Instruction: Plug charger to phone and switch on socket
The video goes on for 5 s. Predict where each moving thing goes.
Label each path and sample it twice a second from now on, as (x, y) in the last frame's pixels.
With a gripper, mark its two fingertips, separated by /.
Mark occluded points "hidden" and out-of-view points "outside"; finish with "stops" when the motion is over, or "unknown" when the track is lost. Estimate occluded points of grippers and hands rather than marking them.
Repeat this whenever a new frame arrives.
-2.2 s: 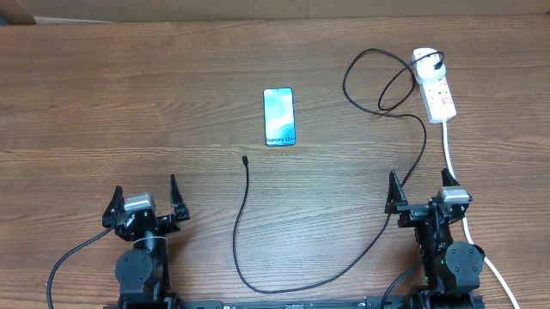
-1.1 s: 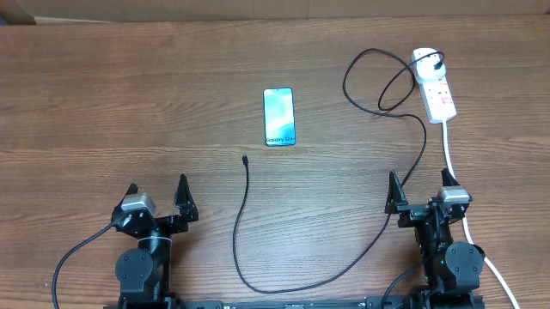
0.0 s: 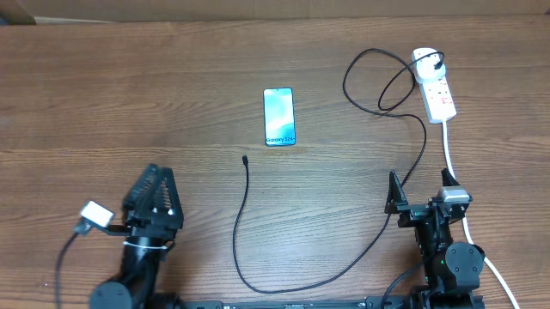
robot's left gripper: (154, 164)/(167, 166) (137, 143)/(177, 120) (169, 133)/(221, 116) (216, 98)/(264, 87) (241, 104)/(282, 95) (258, 108)/(297, 104) (259, 116)/(296, 116) (260, 120)/(296, 118) (261, 119)/(297, 115) (260, 121)/(296, 117) (261, 122)/(293, 118)

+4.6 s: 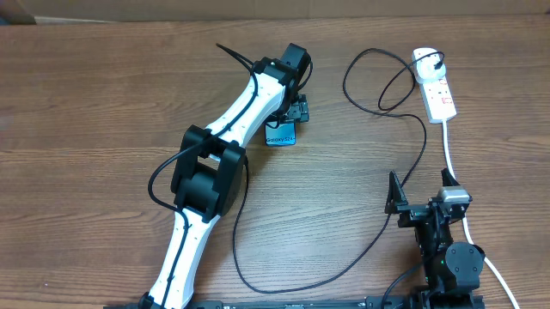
blue-screen Galaxy phone: (279, 117) (279, 117) (279, 117) (278, 118) (277, 125) (274, 131) (274, 122) (278, 106) (281, 90) (275, 84) (268, 81)
robot's left gripper: (260, 122)/(296, 118) (260, 122)/(295, 117) (263, 121)/(293, 118) (264, 122)/(291, 119) (262, 131)/(288, 128) (263, 134)/(289, 129) (263, 134)/(286, 122) (281, 121)/(296, 99) (283, 102)/(288, 73) (267, 93)/(268, 62) (268, 93)/(269, 62)
robot's right gripper: (394, 173)/(441, 170) (394, 173)/(441, 170) (394, 173)/(441, 170) (394, 173)/(441, 170) (394, 173)/(441, 170) (394, 173)/(441, 170) (394, 173)/(441, 170) (394, 173)/(441, 170) (394, 173)/(441, 170) (394, 173)/(441, 170) (367, 187)/(405, 168)

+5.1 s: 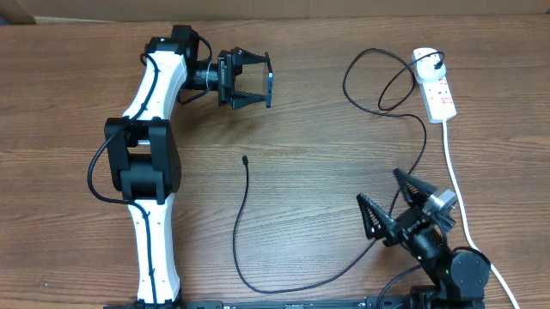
robot's left gripper: (268, 93)/(269, 62) (268, 93)/(269, 62) (268, 93)/(269, 63) (268, 93)/(269, 62) (270, 94)/(271, 63) (289, 103)/(293, 73) (289, 106)/(295, 76) (288, 109)/(295, 80) (292, 113)/(301, 83) stops
robot's right gripper: (361, 195)/(393, 171) (367, 196)/(393, 171) (365, 148)/(396, 146) (310, 134)/(341, 131) (272, 92)/(315, 92) (276, 95)/(310, 98) (286, 97)/(313, 103) (286, 101)/(309, 106) (290, 103)/(305, 106) (293, 105)/(304, 107) (296, 105)/(301, 106)

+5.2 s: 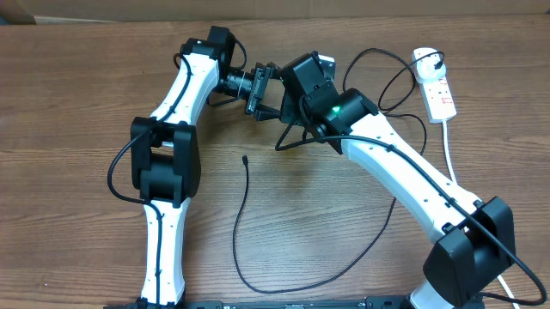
blue-screen Galaxy phone: hidden hidden hidden (321, 70) (305, 51) (283, 43) (264, 36) (262, 37) (260, 39) (255, 35) (245, 36)
robot's left gripper: (292, 112)/(301, 83) (292, 112)/(302, 78) (282, 96)/(291, 60) (250, 74)/(266, 50) (217, 75)/(250, 49) (239, 67)/(259, 20) (245, 54)/(259, 10) (251, 46)/(258, 19) (251, 41)/(255, 24) (250, 32)/(250, 32) (243, 33)/(244, 32)
robot's right gripper: (298, 105)/(301, 105) (300, 106)/(300, 106) (313, 102)/(313, 102) (336, 81)/(336, 81) (324, 50)/(324, 50) (304, 41)/(304, 41) (283, 45)/(283, 45) (278, 44)/(278, 44) (275, 46)/(275, 46) (272, 45)/(272, 46) (255, 38)/(260, 80)

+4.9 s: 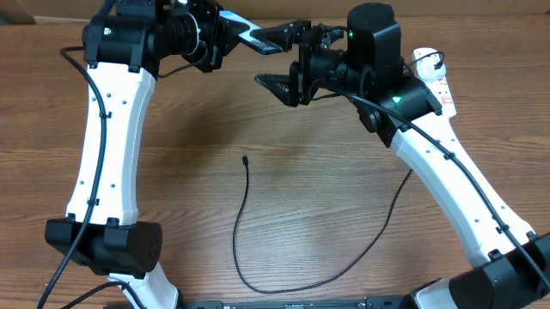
blue-screen Galaxy phone: (249, 32) (220, 63) (201, 97) (181, 115) (160, 122) (153, 125) (155, 124) (157, 124) (157, 123) (158, 122) (164, 118)
robot's left gripper: (245, 32)/(245, 32) (203, 58)/(203, 58) (188, 87)/(189, 87) (185, 108)/(186, 108) (161, 113)/(161, 113) (150, 116)/(150, 116) (152, 116)/(153, 116) (152, 115)/(153, 115) (154, 114)/(154, 114) stops
robot's right gripper: (255, 38)/(259, 77) (272, 77)/(297, 109) (307, 131)/(343, 152) (293, 143)/(330, 160) (259, 161)/(286, 167) (245, 166)/(264, 170) (244, 167)/(258, 170) (244, 166)/(255, 169) (243, 169)/(251, 170) (243, 168)/(248, 168) (245, 167)/(247, 168)

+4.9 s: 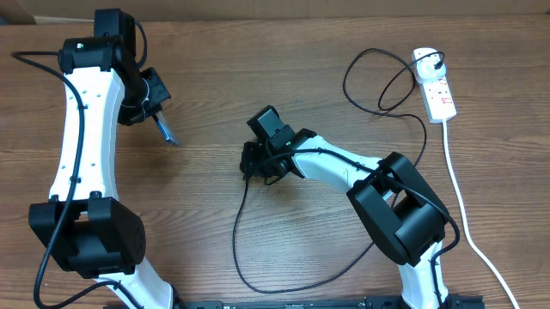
blue-screen Galaxy phone: (160, 121) (182, 108) (199, 87) (196, 61) (191, 53) (186, 73) (187, 77) stops
black charger cable plug: hidden hidden (230, 151) (229, 140) (228, 134) hidden hidden hidden hidden hidden hidden
robot's left gripper: (156, 112)/(156, 112) (166, 111)/(166, 111) (199, 79)/(199, 79) (196, 51)/(196, 51) (192, 49)/(192, 49) (184, 75)/(184, 75) (188, 77)/(188, 77) stops
robot's right gripper: (245, 167)/(247, 168) (243, 170)/(243, 170) (231, 157)/(231, 157) (233, 150)/(233, 150) (251, 150)/(251, 150) (308, 166)/(308, 166) (310, 165)/(316, 169) (311, 160)/(318, 165) (311, 162)/(315, 165) (312, 161)/(315, 163) (312, 160)/(312, 160)

